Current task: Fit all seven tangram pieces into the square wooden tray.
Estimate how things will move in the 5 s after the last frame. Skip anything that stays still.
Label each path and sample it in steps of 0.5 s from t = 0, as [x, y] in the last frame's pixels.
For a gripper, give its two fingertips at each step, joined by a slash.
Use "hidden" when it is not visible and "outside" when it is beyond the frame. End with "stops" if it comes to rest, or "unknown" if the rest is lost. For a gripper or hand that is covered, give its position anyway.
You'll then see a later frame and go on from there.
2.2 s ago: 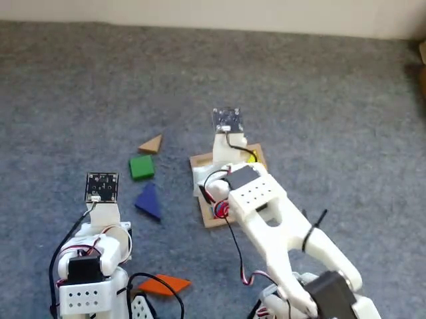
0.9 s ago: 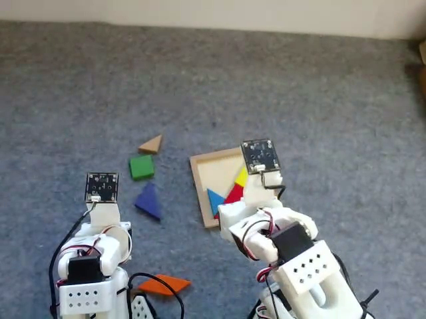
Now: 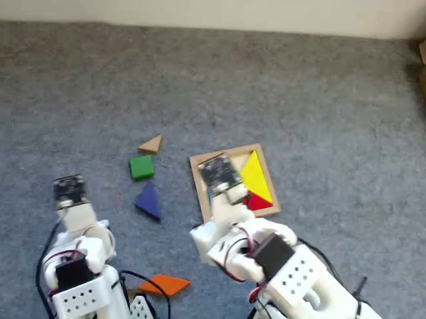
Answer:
orange parallelogram piece: [164, 285] [164, 285] [164, 285] [165, 286] [165, 286] [165, 286] [165, 286] [165, 286] [167, 274] [169, 259] [175, 241]
left gripper: [98, 241]/[87, 244] [67, 241]/[58, 249] stops
right gripper: [215, 243]/[229, 237] [175, 275]/[185, 264] [168, 287]/[177, 275] [170, 270]/[183, 259] [172, 260]/[186, 249] [161, 284]/[175, 271] [158, 294]/[172, 279] [160, 294]/[172, 280] [162, 282]/[174, 268] [164, 267]/[176, 254] [170, 248]/[183, 237]

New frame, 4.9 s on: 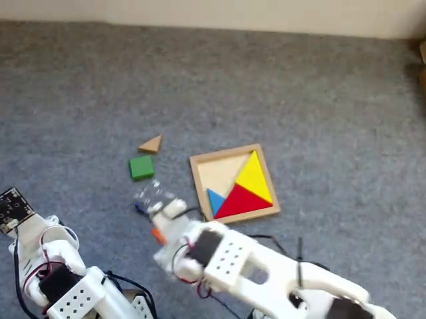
orange parallelogram piece: [170, 247] [191, 217] [212, 186] [229, 162] [230, 164] [231, 166] [232, 167] [232, 167] [232, 167] [234, 166] [238, 163]
left gripper: [66, 240]/[57, 248] [68, 237]/[58, 244] [70, 234]/[60, 241] stops
right gripper: [166, 255]/[178, 242] [186, 223]/[200, 216] [206, 191]/[221, 190] [222, 165]/[238, 169] [224, 164]/[238, 171] [225, 163]/[239, 172] [227, 162]/[240, 173] [230, 162]/[241, 173] [232, 162]/[243, 173] [236, 160]/[247, 170] [242, 157]/[254, 166]

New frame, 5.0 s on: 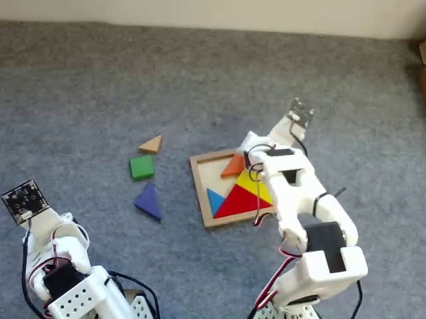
left gripper: [72, 231]/[62, 238] [72, 231]/[62, 238] [72, 229]/[62, 236] [80, 224]/[69, 229] [91, 222]/[80, 226] [91, 222]/[80, 226] [95, 221]/[83, 225] [103, 213]/[91, 214] [112, 205]/[99, 204] [132, 185]/[113, 183] [153, 155]/[127, 152]
right gripper: [242, 157]/[254, 166] [251, 149]/[266, 164] [260, 150]/[278, 173] [266, 165]/[288, 194] [268, 179]/[293, 206] [274, 231]/[290, 233] [278, 233]/[292, 236] stops

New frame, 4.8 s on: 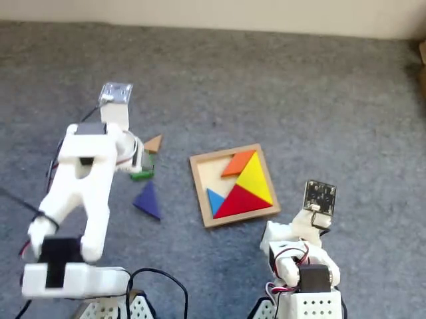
small tan triangle piece: [152, 145] [152, 145] [152, 145] [152, 145] [152, 145] [152, 145] [150, 144] hidden hidden hidden [222, 184]
left gripper: [150, 169]/[123, 166] [160, 151]/[134, 144] [164, 157]/[142, 143] [162, 158]/[142, 142] [164, 157]/[143, 142] [163, 157]/[145, 141] [159, 154]/[147, 141] [191, 165]/[182, 152] [217, 185]/[213, 171] [226, 198]/[219, 180] [226, 195]/[215, 175]

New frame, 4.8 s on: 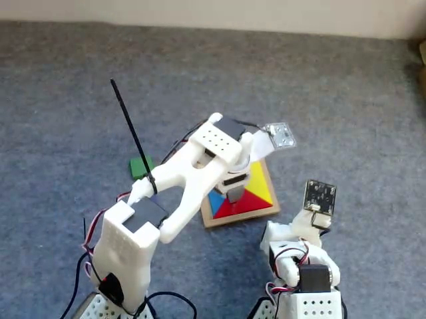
orange parallelogram piece: [238, 163] [238, 163] [238, 163] [237, 162] [237, 162] [235, 162] [226, 164] [221, 167] stops
left gripper: [232, 201]/[220, 178] [217, 186]/[208, 169] [218, 183]/[209, 169] [224, 176]/[212, 165] [232, 173]/[216, 162] [243, 171]/[221, 158] [235, 170]/[221, 160] [231, 172]/[220, 161] [225, 171]/[213, 160] [223, 169]/[210, 159] [226, 174]/[213, 161]

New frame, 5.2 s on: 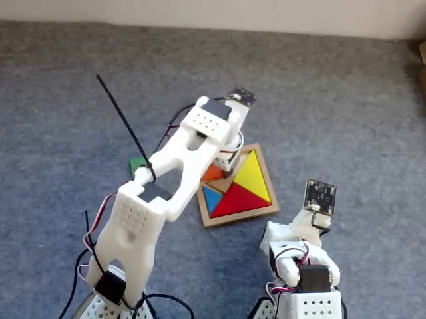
orange parallelogram piece: [218, 169] [219, 173] [220, 178] [220, 183] [224, 183] [220, 176] [223, 175] [219, 174] [216, 172] [216, 169] [228, 168]
left gripper: [226, 177]/[214, 163] [229, 182]/[215, 167] [232, 187]/[217, 171] [235, 193]/[219, 175] [238, 197]/[223, 178] [238, 191]/[219, 173] [240, 190]/[222, 173] [235, 186]/[217, 170] [230, 181]/[213, 166] [229, 177]/[213, 162] [241, 176]/[226, 162]

